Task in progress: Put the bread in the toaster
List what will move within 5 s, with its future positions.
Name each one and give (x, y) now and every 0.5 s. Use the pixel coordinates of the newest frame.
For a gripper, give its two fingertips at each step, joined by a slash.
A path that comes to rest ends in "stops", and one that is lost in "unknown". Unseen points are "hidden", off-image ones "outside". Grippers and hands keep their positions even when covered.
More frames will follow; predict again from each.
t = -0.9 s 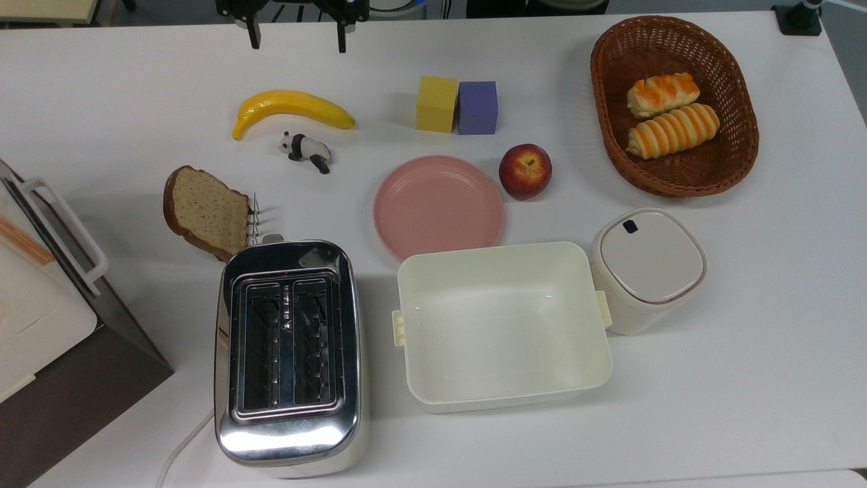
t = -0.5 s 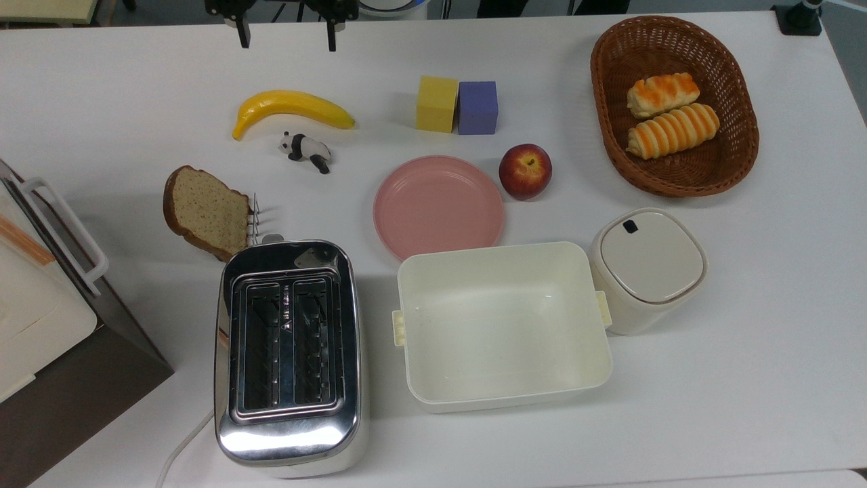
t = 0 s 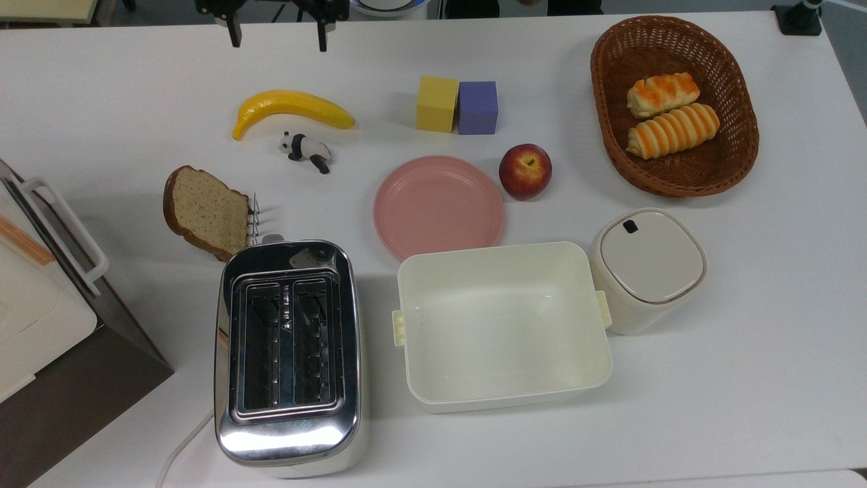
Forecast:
slice of bread: (209, 213) (209, 213) (209, 213) (209, 213) (209, 213) (209, 213) (210, 223) (240, 218) (249, 188) (224, 122) (245, 136)
wire toast rack: (252, 228) (252, 228) (252, 228) (252, 228) (252, 228) (252, 228) (245, 233) (257, 240) (267, 243) stops
gripper: (240, 42)/(320, 48) (192, 134)/(266, 145) (147, 138)/(215, 155) (124, 167)/(190, 186) (127, 172)/(194, 190) (159, 192)/(208, 203) (183, 201)/(194, 203) (233, 211)/(242, 212) (253, 169)/(264, 170) (206, 76)/(218, 79) (245, 106)/(256, 108)

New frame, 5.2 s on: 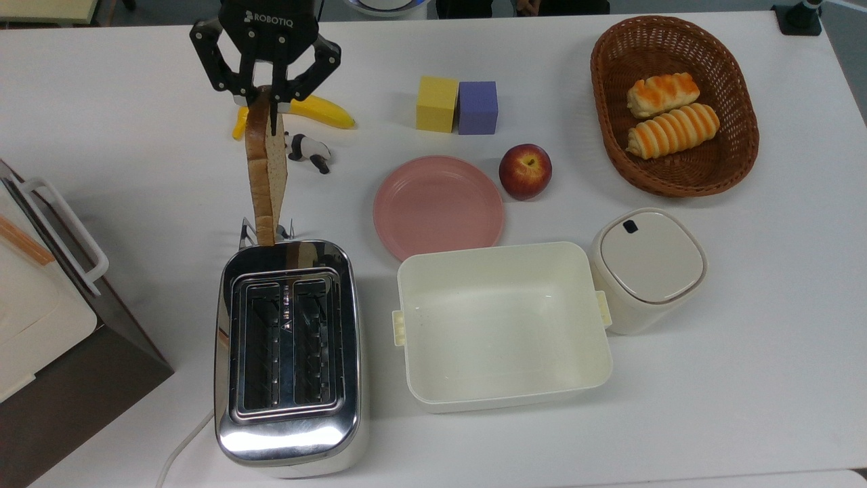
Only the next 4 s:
slice of bread: (266, 163) (276, 198) (297, 260) (302, 286) (306, 300) (312, 319) (320, 340) stops
gripper: (256, 128)/(267, 130) (268, 167)/(280, 169) (286, 224)/(298, 225) (288, 251)/(300, 252) (295, 260)/(307, 261) (282, 260)/(327, 262) (262, 246)/(346, 250) (280, 86)/(365, 95) outside

